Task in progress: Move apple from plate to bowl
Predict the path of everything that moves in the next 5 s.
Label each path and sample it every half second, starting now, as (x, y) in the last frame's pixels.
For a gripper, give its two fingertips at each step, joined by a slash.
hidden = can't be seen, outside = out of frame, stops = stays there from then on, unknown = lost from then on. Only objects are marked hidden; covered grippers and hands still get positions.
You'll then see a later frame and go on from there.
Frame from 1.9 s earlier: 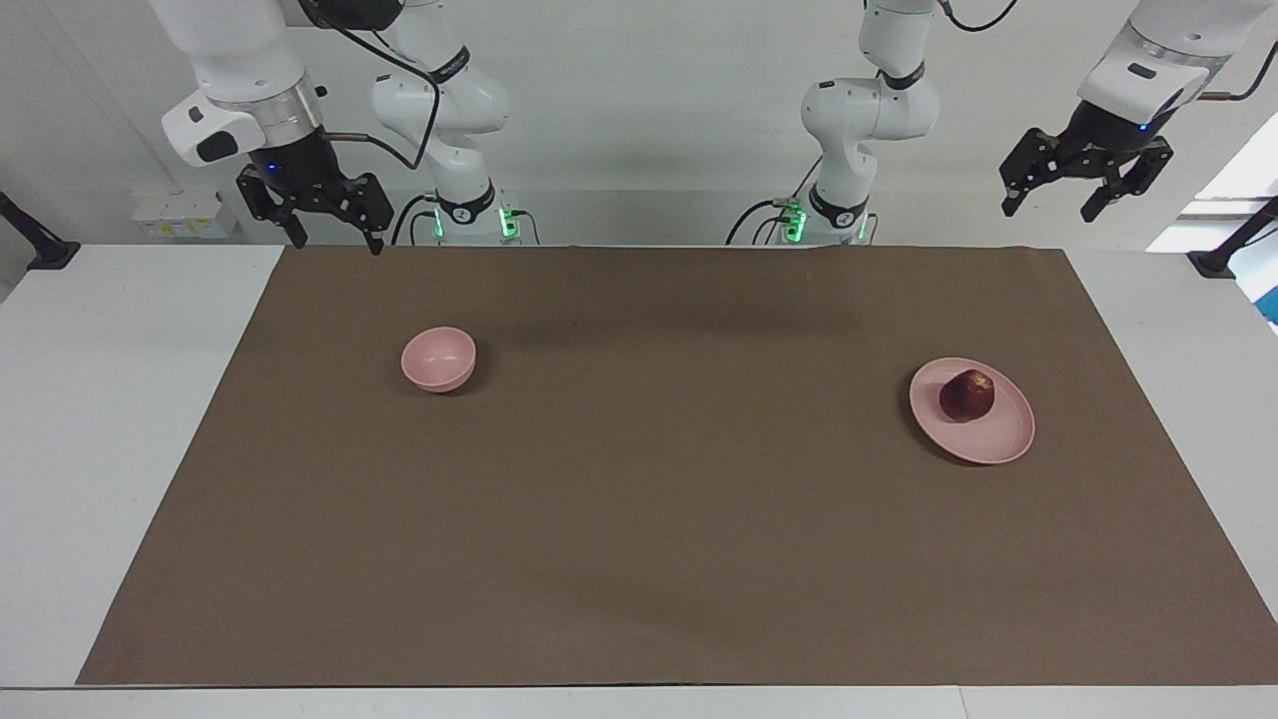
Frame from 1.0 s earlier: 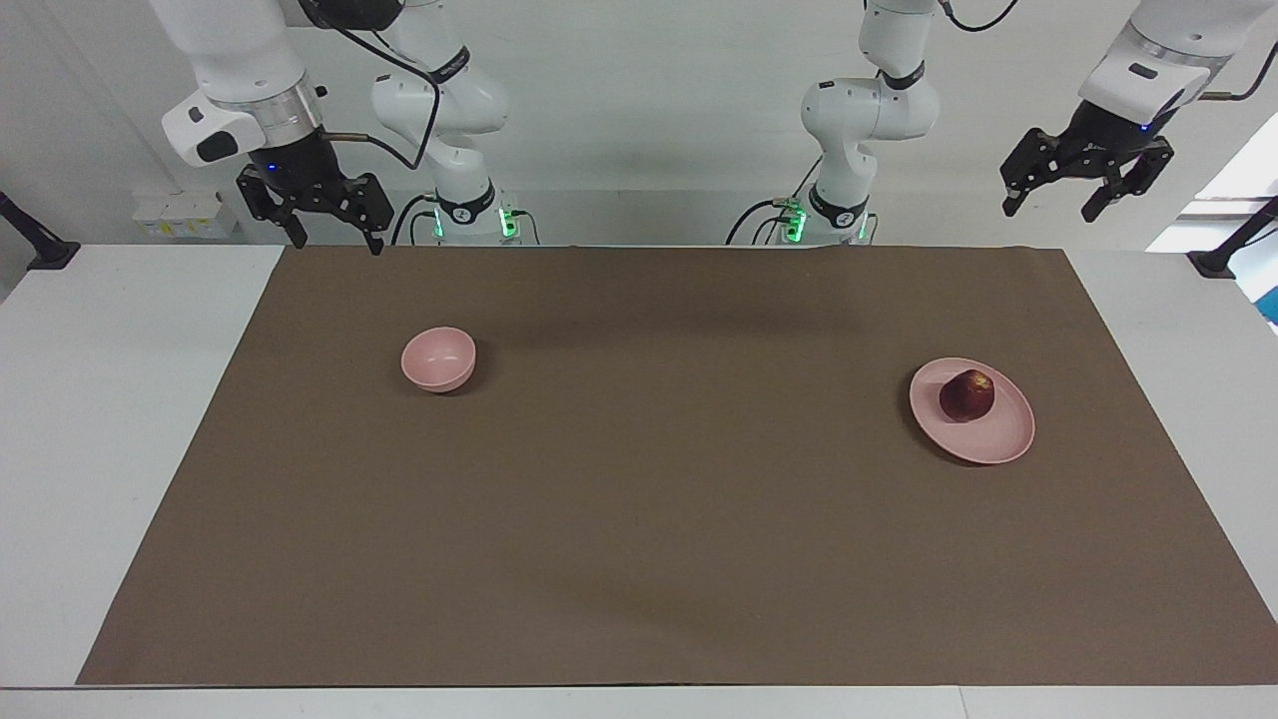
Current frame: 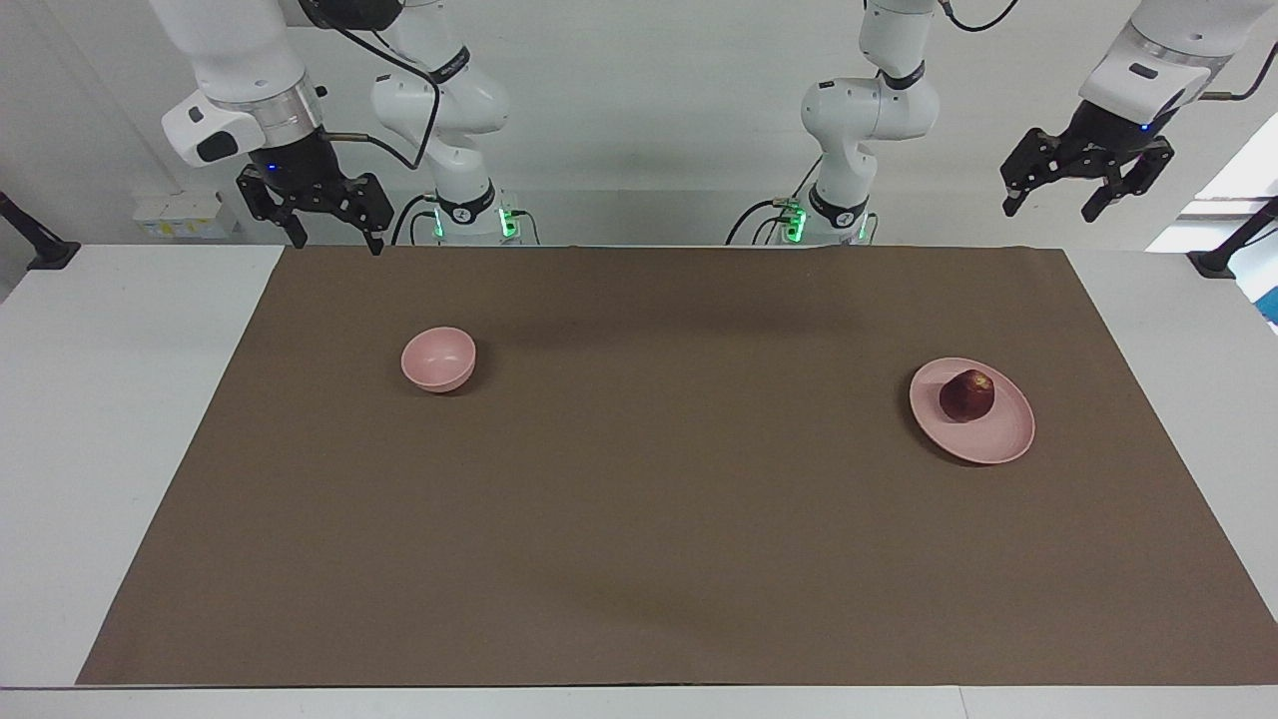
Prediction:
robot's left gripper: (1013, 211)/(1086, 215) (1012, 211)/(1086, 215) (1013, 211)/(1086, 215) (1013, 211)/(1086, 215) (1013, 211)/(1086, 215) (1011, 211)/(1084, 216) (1005, 213)/(1079, 218) (1007, 271)/(1078, 277) (987, 334)/(1051, 340) (961, 360)/(1019, 367) (951, 392)/(1003, 397)
robot's right gripper: (304, 243)/(375, 249) (304, 243)/(375, 249) (304, 243)/(375, 249) (304, 243)/(375, 249) (304, 243)/(375, 249) (304, 243)/(375, 249) (304, 243)/(375, 249) (322, 248)/(391, 252) (377, 285)/(441, 286) (435, 329)/(494, 333) (504, 347)/(556, 354)

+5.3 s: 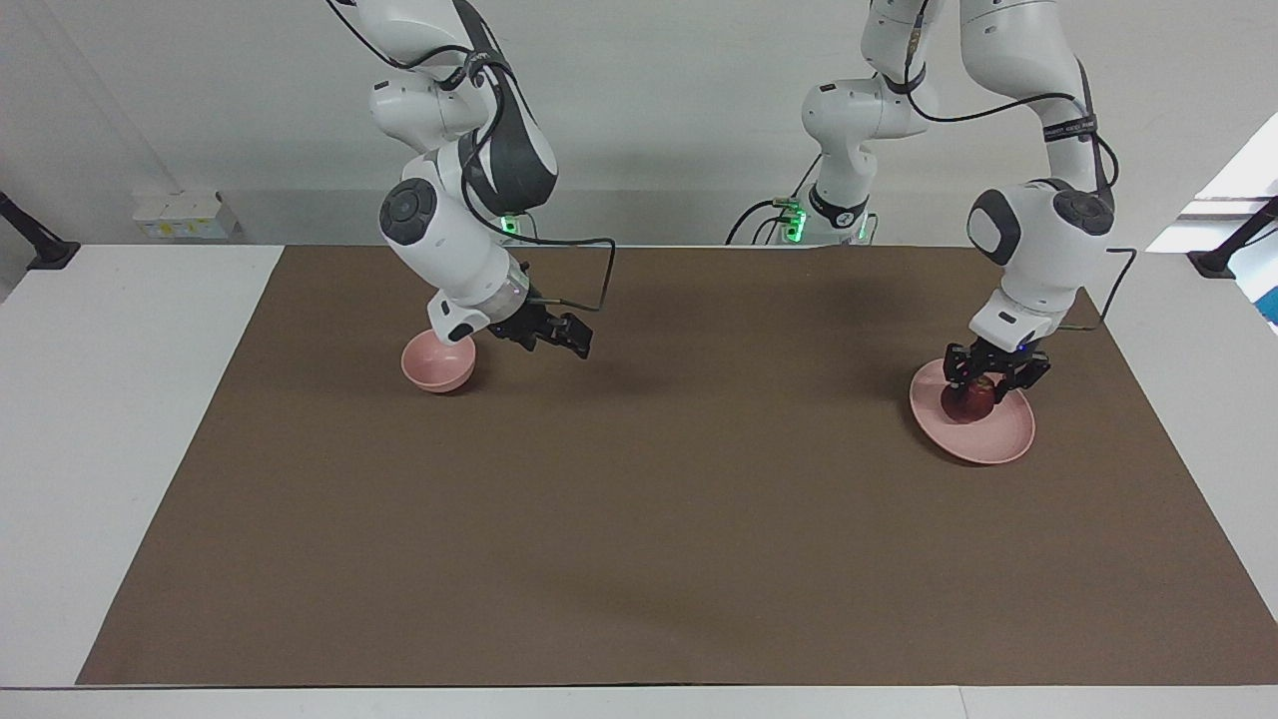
dark red apple: (966, 395) (970, 399) (871, 397) (777, 382) (728, 370) (711, 364) (712, 363) (709, 362) (687, 360) (614, 354) (531, 359)
robot's left gripper: (957, 398)/(994, 401) (961, 398)/(1001, 401) (861, 391)/(897, 397) (758, 377)/(792, 383) (708, 360)/(742, 368) (696, 359)/(730, 367) (683, 354)/(732, 366) (708, 352)/(760, 362) (793, 347)/(848, 354) (895, 349)/(962, 356) (1006, 295)/(1082, 299)
robot's right gripper: (533, 346)/(582, 352) (605, 341)/(648, 350) (657, 335)/(688, 354) (684, 348)/(710, 377) (695, 359)/(717, 392) (694, 361)/(717, 393) (701, 364)/(719, 390) (707, 364)/(725, 387) (677, 366)/(698, 386) (596, 362)/(628, 371) (507, 375)/(546, 379)

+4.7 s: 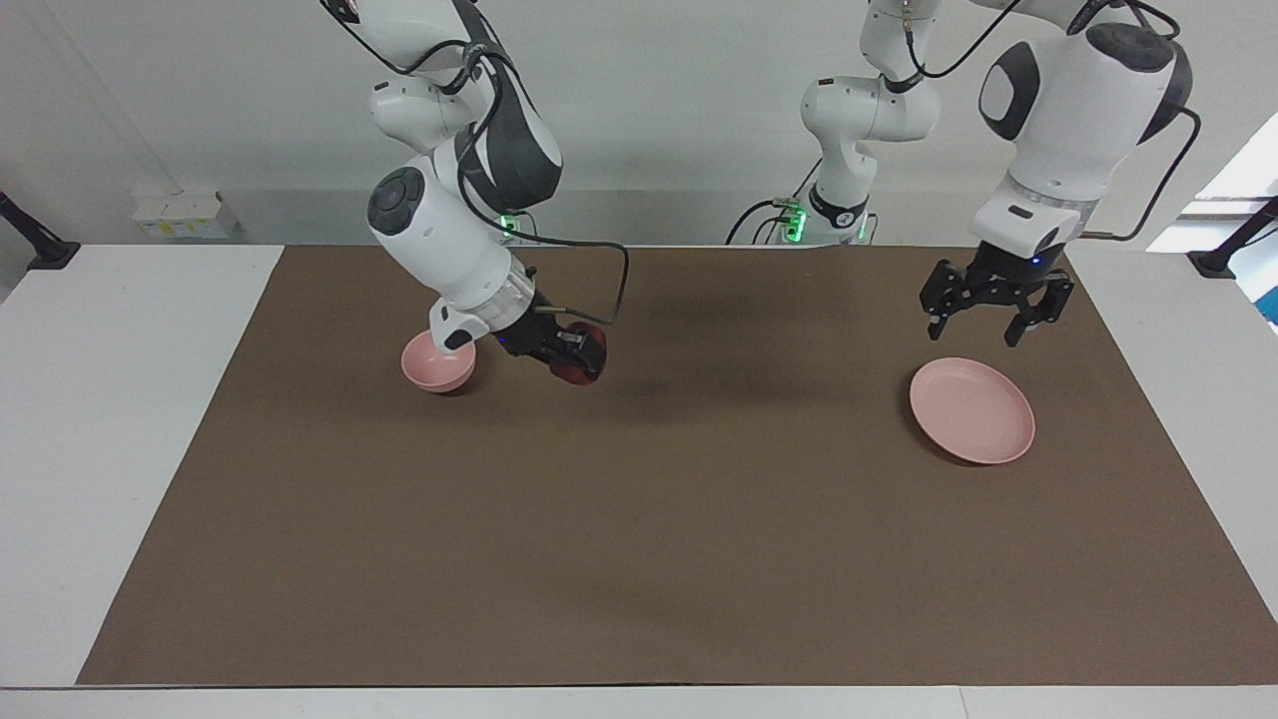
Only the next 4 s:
dark red apple: (579, 355) (499, 361) (424, 359) (430, 357) (438, 356) stops
robot's left gripper: (938, 335)/(1009, 341) (1025, 269)/(1102, 273) (1030, 246)/(1105, 250) (1022, 233)/(1096, 238) stops
robot's right gripper: (559, 369)/(594, 375) (479, 373)/(519, 378) (399, 373)/(439, 376) (406, 360)/(443, 362) (416, 370)/(453, 371) (391, 350)/(448, 351) (340, 290)/(407, 292) (315, 248)/(385, 252) (307, 244)/(379, 248)

